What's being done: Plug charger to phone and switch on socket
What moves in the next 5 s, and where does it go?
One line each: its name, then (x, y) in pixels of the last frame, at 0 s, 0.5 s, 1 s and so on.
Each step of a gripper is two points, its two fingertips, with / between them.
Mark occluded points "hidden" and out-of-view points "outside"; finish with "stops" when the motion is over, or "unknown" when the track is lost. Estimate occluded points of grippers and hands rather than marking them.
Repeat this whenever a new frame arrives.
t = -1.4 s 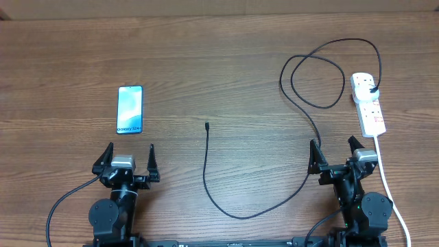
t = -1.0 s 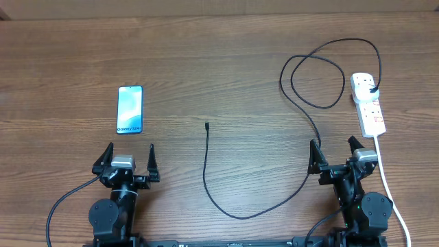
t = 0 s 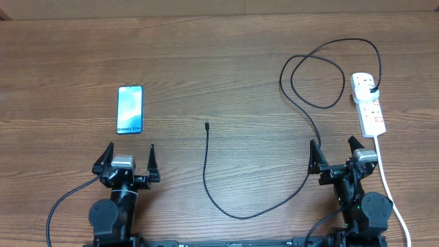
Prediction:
robot's left gripper: (113, 144)/(151, 145) (119, 141)/(157, 146) (120, 114)/(159, 122) (122, 100)/(158, 104) (121, 102)/(157, 105) (111, 95)/(147, 92) (118, 102)/(150, 96) (117, 111)/(148, 107) (111, 103)/(142, 100) (115, 105)/(144, 102) (120, 109)/(145, 106)
robot's right gripper: (315, 142)/(350, 139) (315, 142)/(350, 139) (314, 142)/(350, 139) (317, 135)/(354, 132) (310, 124)/(343, 121) (308, 118)/(341, 119) (301, 116)/(331, 114) (300, 117)/(330, 115) stops

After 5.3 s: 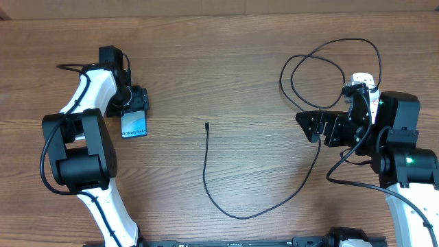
blue-screen smartphone: (132, 114) (145, 119) (156, 121) (160, 122) (161, 122) (162, 123) (165, 122) (168, 120) (173, 117) (187, 104) (191, 96)
robot's left gripper: (123, 114)/(146, 109) (138, 119)/(157, 108) (146, 120)/(166, 111) (150, 121)/(172, 115) (150, 122)/(171, 116) (152, 126)/(172, 120) (152, 123)/(172, 117) (154, 121)/(173, 113) (167, 117)/(181, 102) (185, 109)/(191, 88) (191, 103)/(193, 80)

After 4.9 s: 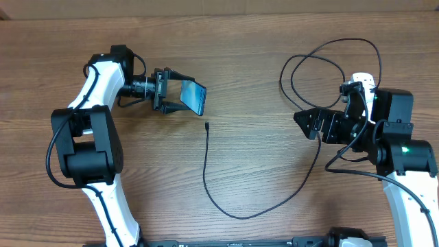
blue-screen smartphone: (191, 97) (194, 96) (198, 97) (203, 101) (203, 106) (204, 107) (205, 108) (207, 109) (210, 104) (225, 86) (237, 55)
robot's left gripper: (190, 103)/(193, 81) (192, 103)/(194, 79) (196, 105)/(199, 81) (201, 109)/(206, 87) (201, 115)/(208, 93) (202, 116)/(209, 94) (203, 117)/(211, 95) (204, 117)/(212, 96) (204, 115)/(211, 94) (203, 107)/(214, 80) (213, 54)/(218, 39)
robot's right gripper: (297, 118)/(325, 121) (296, 118)/(324, 121) (296, 111)/(322, 116) (267, 105)/(290, 110) (226, 109)/(248, 115) (209, 110)/(227, 115) (209, 106)/(220, 110) (212, 108)/(216, 110) (217, 102)/(217, 102) (236, 88)/(236, 88) (246, 61)/(246, 61)

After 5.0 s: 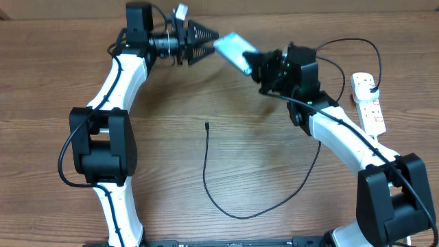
blue-screen smartphone: (238, 53) (238, 33) (237, 35) (236, 36) (216, 42) (189, 48) (189, 49) (184, 48) (177, 46) stops
robot's left gripper: (214, 48)/(218, 34) (236, 30)/(237, 22) (237, 26)/(238, 21) (238, 24)/(238, 23) (204, 44)/(204, 43) (189, 42)/(189, 42) (189, 42)/(189, 42) (180, 41)/(180, 41) (175, 40)/(175, 40) stops
robot's right gripper: (247, 56)/(247, 56) (245, 37)/(245, 37) (246, 36)/(246, 36) (247, 31)/(247, 38) (247, 60)/(253, 72) (233, 105)/(248, 113) (225, 125)/(240, 130) (216, 129)/(230, 133) (206, 131)/(219, 135) (201, 135)/(213, 138) (202, 136)/(207, 138)

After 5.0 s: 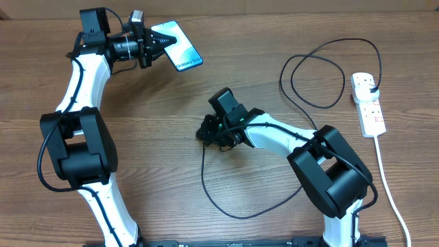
blue-screen smartphone: (177, 46) (178, 47) (188, 50) (199, 53) (199, 53) (200, 54) stops
black charger cable: (298, 122) (299, 120) (298, 116) (299, 113) stops
robot's left gripper: (175, 40)/(175, 40) (176, 41)/(176, 40) (189, 44)/(189, 43) (198, 46)/(198, 46) (198, 46)/(198, 46) (200, 46)/(200, 46) (200, 46)/(200, 46) (203, 47)/(203, 47) (200, 46)/(200, 46) (202, 47)/(202, 47) (203, 47)/(203, 47)
robot's right gripper: (202, 136)/(207, 138) (216, 124)/(216, 124) (209, 115)/(209, 115) (214, 106)/(214, 106) stops

